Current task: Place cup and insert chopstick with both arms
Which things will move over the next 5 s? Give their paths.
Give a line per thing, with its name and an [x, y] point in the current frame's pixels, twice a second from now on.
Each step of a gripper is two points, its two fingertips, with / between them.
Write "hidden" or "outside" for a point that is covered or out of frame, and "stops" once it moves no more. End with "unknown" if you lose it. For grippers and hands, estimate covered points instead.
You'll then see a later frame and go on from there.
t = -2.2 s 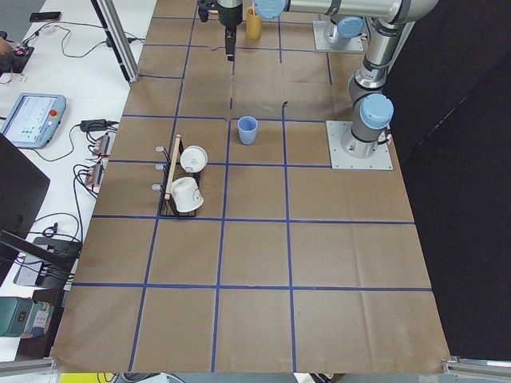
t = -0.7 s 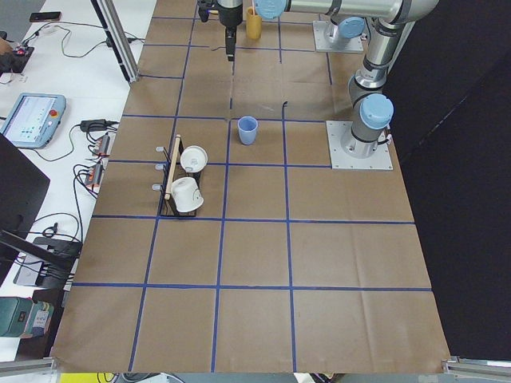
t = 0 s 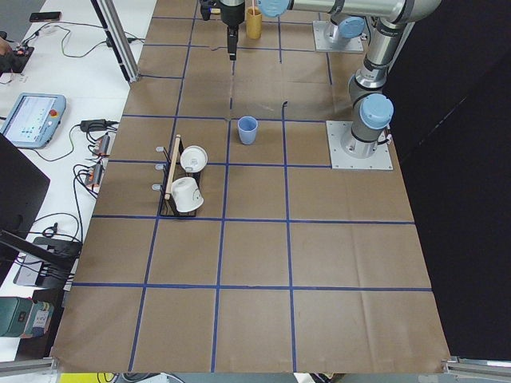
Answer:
light blue cup: [248, 131] [248, 131] [248, 131] [248, 131] [248, 131] [248, 131] [248, 131] [248, 131] [248, 131] [245, 125] [235, 106]
robot's left gripper: [233, 60]/[235, 43] [233, 60]/[234, 44] [231, 63]/[232, 46] [233, 80]/[233, 63] [240, 102]/[238, 84] [244, 116]/[242, 98] [243, 129]/[242, 112] [251, 140]/[249, 123] [251, 142]/[249, 128] [249, 136]/[249, 135] [238, 115]/[238, 114]

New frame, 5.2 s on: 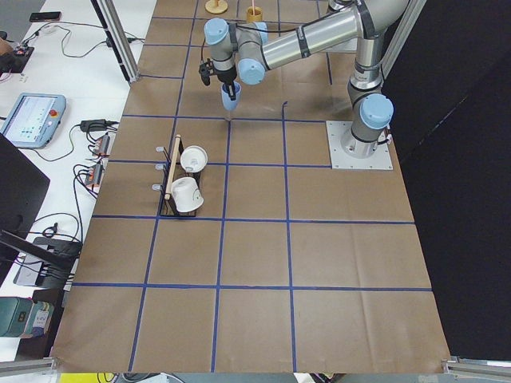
light blue cup: [231, 97] [232, 81] [233, 70] stops
robot's left gripper: [234, 97]/[234, 97] [237, 75]/[237, 74] [237, 74]/[237, 73] [239, 74]/[239, 73] [237, 71]/[237, 63] [232, 64]/[232, 47] [238, 57]/[239, 40] [244, 64]/[244, 48] [235, 63]/[237, 47] stops
robot's right gripper: outside outside outside outside outside outside outside outside outside outside [243, 4]/[242, 4]

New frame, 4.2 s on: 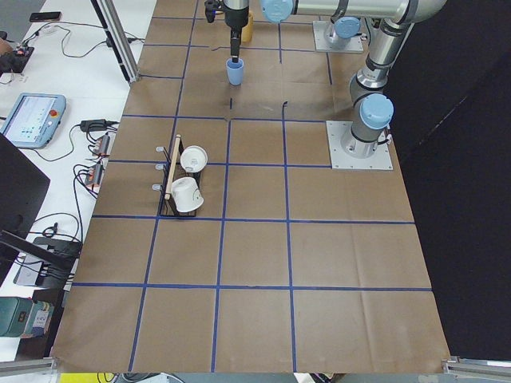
pink chopstick: hidden hidden [235, 39] [235, 42] hidden hidden hidden [232, 56] stops
robot's right gripper: outside outside [242, 12]/[240, 11] [242, 17]/[240, 17] [242, 18]/[240, 17] [245, 21]/[243, 21] [250, 21]/[236, 18] [245, 11]/[228, 5] [240, 5]/outside outside outside

